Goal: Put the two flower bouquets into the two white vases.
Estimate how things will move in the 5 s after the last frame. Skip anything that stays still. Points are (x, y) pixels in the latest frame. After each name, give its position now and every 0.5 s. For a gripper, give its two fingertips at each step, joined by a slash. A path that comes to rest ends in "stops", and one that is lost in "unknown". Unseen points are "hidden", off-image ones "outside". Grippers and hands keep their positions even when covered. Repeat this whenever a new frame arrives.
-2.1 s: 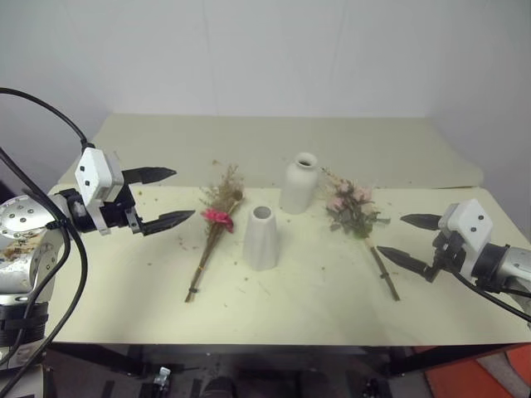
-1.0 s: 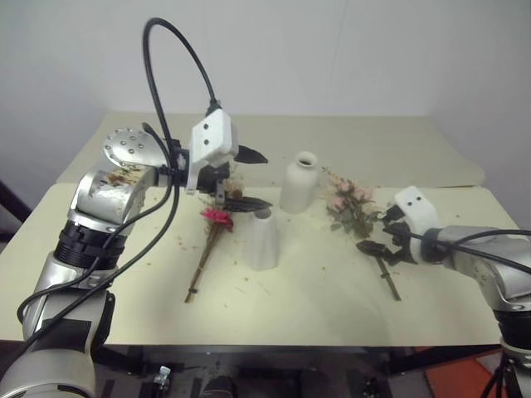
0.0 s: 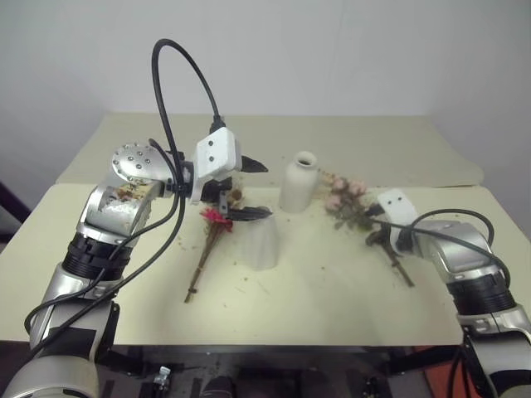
pink rose bouquet: (358, 215) (370, 112) (360, 39) (337, 50) (319, 58) (305, 65) (298, 75) (305, 87) (308, 103) (311, 105) (315, 105)
red daisy and dried grass bouquet: (216, 223) (211, 224) (206, 226) (205, 226) (204, 226) (204, 226) (204, 226) (204, 226) (205, 225) (209, 225) (211, 224)
left gripper: (269, 170)/(273, 213) (237, 161)/(250, 198) (208, 156)/(229, 185) (210, 158)/(230, 188) (211, 160)/(231, 192) (211, 161)/(231, 194) (211, 162)/(231, 195) (212, 161)/(232, 194) (206, 168)/(227, 197) (170, 201)/(202, 216) (169, 235)/(197, 246)
right gripper: (372, 232)/(366, 241) (360, 142)/(354, 145) (338, 75)/(333, 73) (317, 92)/(312, 90) (303, 105)/(298, 104) (296, 113)/(289, 112) (296, 120)/(283, 121) (304, 125)/(281, 129) (314, 132)/(284, 140) (329, 155)/(304, 174) (327, 177)/(311, 209)

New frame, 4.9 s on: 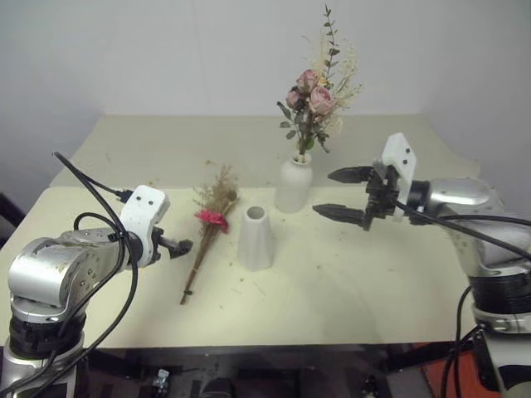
red daisy and dried grass bouquet: (211, 224) (212, 223) (217, 222) (160, 91) (158, 43) (199, 60) (229, 77) (236, 85) (248, 98) (259, 110) (271, 123)
left gripper: (164, 231)/(192, 244) (187, 248)/(217, 256) (197, 258)/(207, 262) (176, 158)/(182, 162) (193, 86)/(199, 89) (231, 112)/(235, 114) (252, 132)/(256, 134) (258, 144)/(262, 147) (262, 162)/(266, 165) (267, 178)/(271, 182) (270, 190)/(275, 196)
right gripper: (328, 176)/(312, 207) (324, 183)/(309, 217) (330, 180)/(313, 213) (339, 187)/(324, 222) (338, 196)/(324, 234) (339, 204)/(321, 241) (344, 198)/(322, 233) (345, 197)/(322, 231) (344, 196)/(321, 231) (343, 195)/(321, 231) (340, 201)/(320, 238)

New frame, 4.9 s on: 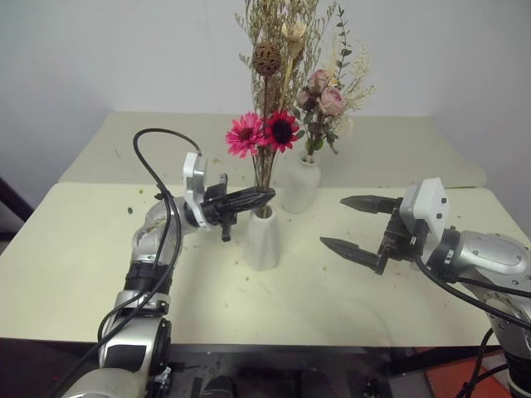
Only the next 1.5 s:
red daisy and dried grass bouquet: (270, 119) (276, 143) (294, 154) (299, 156)
left gripper: (271, 189)/(275, 193) (265, 194)/(271, 207) (247, 187)/(253, 216) (208, 185)/(217, 222)
right gripper: (340, 201)/(319, 238) (340, 201)/(320, 239) (341, 201)/(321, 238) (352, 205)/(332, 241)

